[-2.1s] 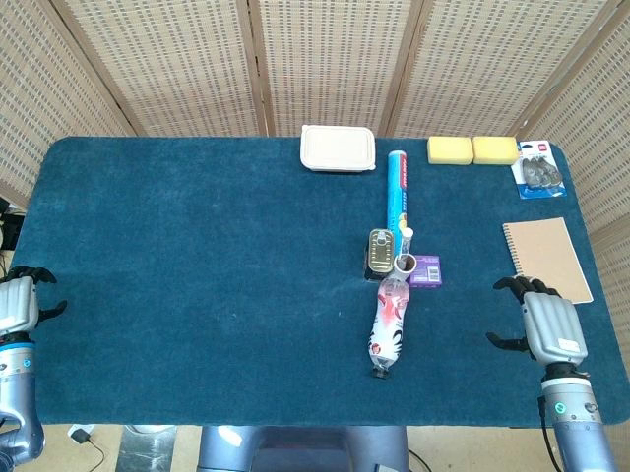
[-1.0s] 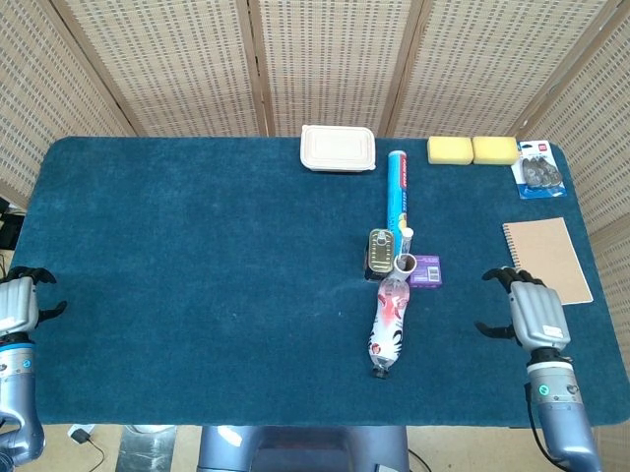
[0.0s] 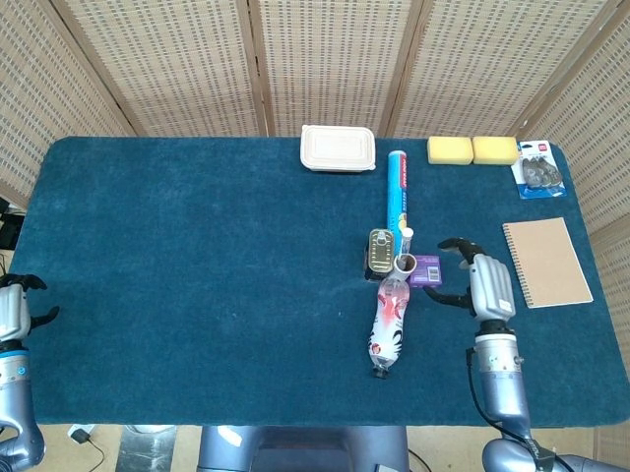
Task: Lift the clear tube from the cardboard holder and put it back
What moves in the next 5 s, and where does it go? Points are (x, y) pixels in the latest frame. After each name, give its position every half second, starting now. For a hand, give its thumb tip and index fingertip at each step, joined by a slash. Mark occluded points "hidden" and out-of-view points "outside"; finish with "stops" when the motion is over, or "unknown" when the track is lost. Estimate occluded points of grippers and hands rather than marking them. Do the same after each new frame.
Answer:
right robot hand: (424, 287)/(438, 246) (402, 280)/(413, 240) (398, 273)/(408, 239) (405, 264)/(418, 225) (398, 269)/(409, 231) (388, 272)/(401, 232) (386, 271)/(395, 234) (389, 269)/(399, 235) (395, 267)/(408, 236) (396, 268)/(409, 242) (393, 269)/(408, 242)

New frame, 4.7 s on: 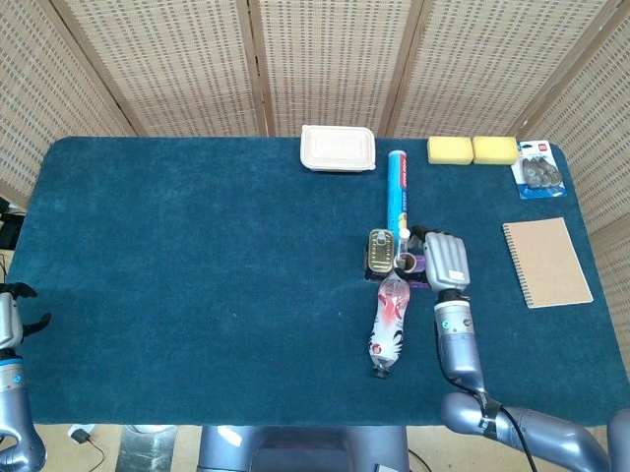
right robot hand: (395, 269)/(408, 244) (392, 268)/(407, 241) (391, 267)/(404, 240) (392, 265)/(401, 241) (394, 261)/(403, 243) (395, 260)/(404, 244) (394, 259)/(403, 243) (393, 257)/(402, 241) (392, 255)/(402, 238) (393, 252)/(403, 235) (396, 249)/(406, 231)

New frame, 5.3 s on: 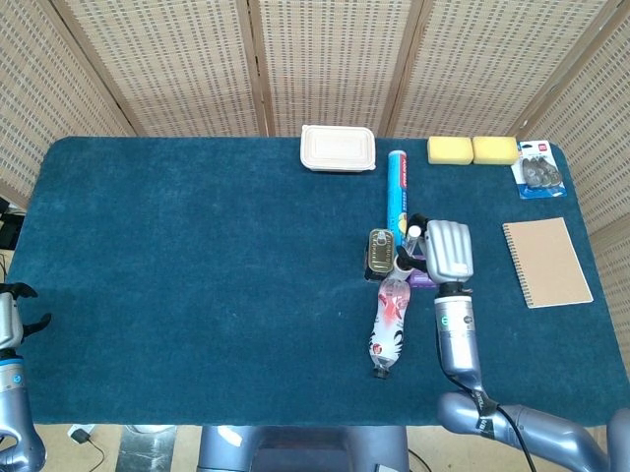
clear tube with white cap: (408, 249) (412, 243) (417, 240) (418, 242) (418, 242) (426, 238) (432, 233) (429, 236) (433, 239) (447, 234) (457, 228)
right robot hand: (399, 247)/(408, 228) (403, 241)/(413, 224) (406, 238)/(416, 222) (408, 238)/(417, 223) (405, 235)/(415, 224) (409, 228)/(421, 224) (414, 222)/(426, 219) (410, 225)/(422, 222) (413, 231)/(425, 226) (429, 227)/(441, 221) (437, 218)/(449, 214)

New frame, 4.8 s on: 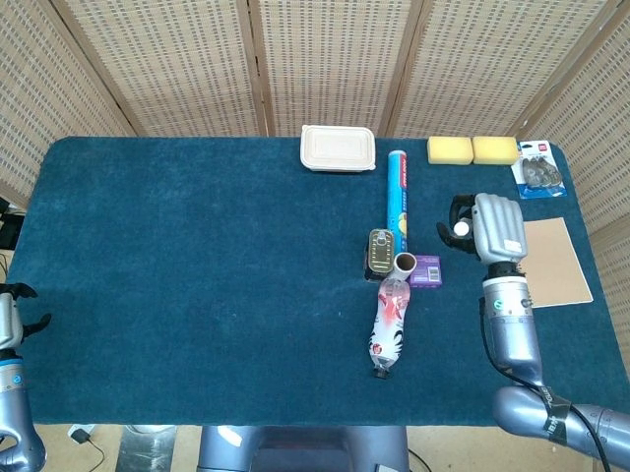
clear tube with white cap: (459, 230) (455, 225) (462, 232) (461, 239) (462, 238) (474, 237) (480, 233) (472, 239) (446, 250) (425, 245) (411, 245)
right robot hand: (439, 223)/(452, 218) (433, 210)/(446, 208) (445, 220)/(457, 218) (447, 231)/(457, 226) (446, 231)/(457, 225) (459, 228)/(470, 224) (465, 224)/(476, 219) (457, 232)/(468, 226) (428, 245)/(438, 237) (403, 245)/(415, 234) (389, 245)/(401, 234)

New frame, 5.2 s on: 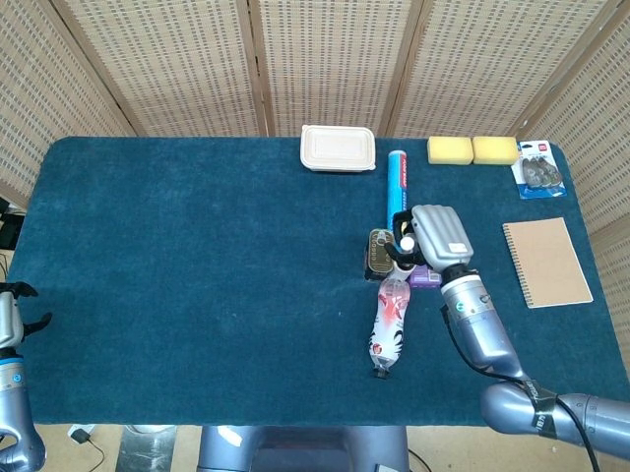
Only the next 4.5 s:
clear tube with white cap: (408, 245) (395, 247) (399, 245) (398, 248) (394, 251) (393, 253) (397, 254) (406, 247) stops
left robot hand: (51, 314)/(38, 295) (51, 314)/(38, 295) (51, 314)/(38, 295) (51, 314)/(38, 295) (51, 314)/(38, 295) (51, 314)/(38, 295) (52, 313)/(39, 295) (54, 311)/(42, 292) (61, 305)/(50, 286) (65, 302)/(55, 283)
right robot hand: (385, 244)/(397, 233) (375, 247)/(385, 236) (379, 244)/(389, 233) (378, 248)/(388, 235) (375, 250)/(384, 237) (375, 254)/(382, 239) (383, 255)/(387, 234) (397, 250)/(397, 223) (419, 254)/(421, 223) (456, 288)/(463, 254)

